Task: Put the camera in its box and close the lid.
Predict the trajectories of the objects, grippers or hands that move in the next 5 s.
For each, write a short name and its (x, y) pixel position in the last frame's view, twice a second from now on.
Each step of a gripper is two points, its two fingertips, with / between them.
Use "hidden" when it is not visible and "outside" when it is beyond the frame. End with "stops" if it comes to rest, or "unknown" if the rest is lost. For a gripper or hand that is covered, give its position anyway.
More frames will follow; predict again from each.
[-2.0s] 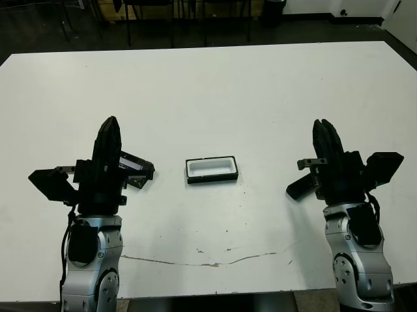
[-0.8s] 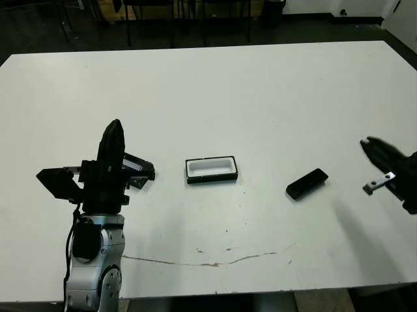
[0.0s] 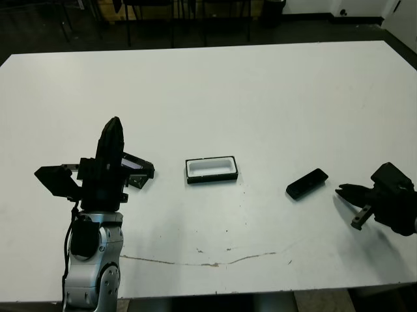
black camera: (307, 184) (307, 184) (300, 180) (293, 177) (285, 175) (283, 175) (280, 177) stops
left gripper: (114, 118)/(117, 117) (114, 118)/(117, 118) (116, 120)/(119, 119) (117, 121)/(120, 120) (117, 122)/(121, 122) (119, 123)/(122, 123) stops
right gripper: (335, 190)/(339, 186) (326, 189)/(330, 185) (312, 182)/(315, 177) (300, 175)/(303, 170) (289, 169)/(291, 164) (286, 169)/(288, 163) (281, 170)/(285, 165) (313, 138)/(320, 135) (297, 151)/(303, 148) (282, 167)/(305, 157) (266, 175)/(305, 163)

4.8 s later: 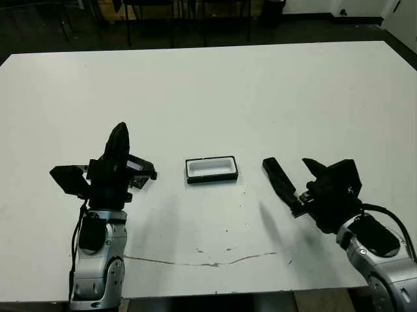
black camera: (280, 177) (280, 177) (280, 177) (280, 177) (280, 177) (280, 176) (284, 174) (284, 133) (267, 108) (235, 125) (219, 143)
right gripper: (268, 173)/(302, 159) (262, 179)/(309, 169) (260, 184)/(306, 176) (262, 186)/(307, 178) (269, 186)/(303, 178) (276, 185)/(295, 179) (280, 184)/(296, 178) (284, 145)/(297, 133) (273, 119)/(281, 103) (245, 132)/(247, 113) (230, 149)/(228, 130)

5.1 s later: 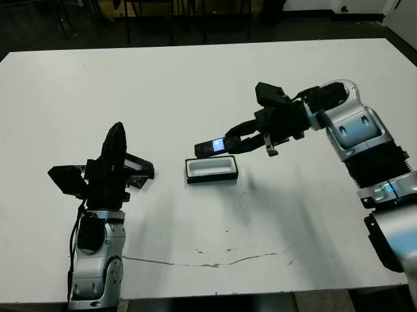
black camera: (217, 146) (215, 156) (217, 161) (214, 164) (209, 165) stops
left gripper: (117, 123)/(121, 122) (119, 123)/(122, 122) (120, 124)/(123, 123) (121, 126)/(124, 125) (121, 130)/(124, 128) (123, 131)/(126, 130) (124, 124)/(127, 123) (127, 92)/(131, 94) (131, 61)/(135, 64) (140, 74)/(144, 78) (149, 127)/(151, 131)
right gripper: (229, 153)/(225, 134) (226, 161)/(223, 143) (227, 166)/(224, 150) (224, 169)/(221, 153) (220, 171)/(217, 155) (222, 170)/(219, 152) (236, 163)/(230, 135) (242, 150)/(241, 128) (248, 137)/(251, 122) (252, 127)/(257, 119) (254, 128)/(258, 121)

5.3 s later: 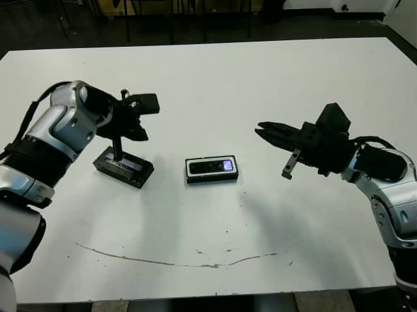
black box lid: (124, 167) (123, 168) (120, 174) (112, 179) (104, 183) (102, 182) (99, 182) stops
left gripper: (145, 135)/(148, 139) (147, 152)/(149, 156) (149, 166)/(149, 171) (140, 178)/(139, 182) (132, 183)/(130, 187) (135, 163)/(136, 167) (138, 143)/(141, 146) (123, 140)/(136, 142) (97, 148)/(127, 147) (77, 149)/(129, 145) (70, 157)/(122, 153)
right gripper: (255, 131)/(258, 123) (253, 134)/(256, 128) (251, 137)/(255, 131) (250, 138)/(253, 132) (250, 139)/(252, 133) (251, 140)/(254, 134) (252, 141)/(255, 135) (252, 144)/(255, 138) (251, 148)/(254, 142) (251, 154)/(254, 148) (253, 155)/(255, 149)

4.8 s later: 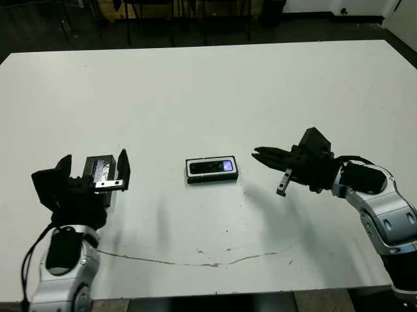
black box lid: (98, 181) (98, 181) (98, 181) (98, 181) (98, 181) (98, 181) (98, 181) (101, 179) (106, 176) (103, 164) (121, 152)
left gripper: (71, 155)/(124, 149) (68, 161)/(119, 160) (74, 166)/(123, 164) (78, 172)/(125, 170) (79, 177)/(125, 174) (78, 181)/(123, 176) (77, 185)/(121, 177) (80, 183)/(120, 179) (86, 177)/(121, 181) (82, 164)/(118, 170) (102, 149)/(132, 161)
right gripper: (251, 155)/(254, 149) (255, 155)/(257, 149) (256, 155)/(259, 150) (258, 155)/(260, 149) (258, 156)/(261, 150) (259, 157)/(262, 151) (260, 157)/(263, 151) stops

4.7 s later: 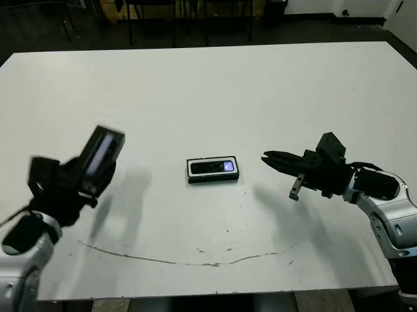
black box lid: (100, 157) (136, 149) (172, 141) (182, 145) (187, 154) (194, 159) (200, 164) (208, 164) (216, 164) stops
left gripper: (78, 157)/(115, 163) (118, 143)/(142, 160) (158, 130)/(169, 156) (170, 132)/(178, 159) (176, 142)/(183, 167) (182, 147)/(189, 173) (189, 151)/(194, 179) (197, 153)/(203, 181) (205, 155)/(212, 184) (209, 155)/(214, 184) (211, 154)/(216, 187)
right gripper: (261, 158)/(264, 153) (264, 157)/(266, 152) (266, 156)/(269, 150) (268, 155)/(271, 150) stops

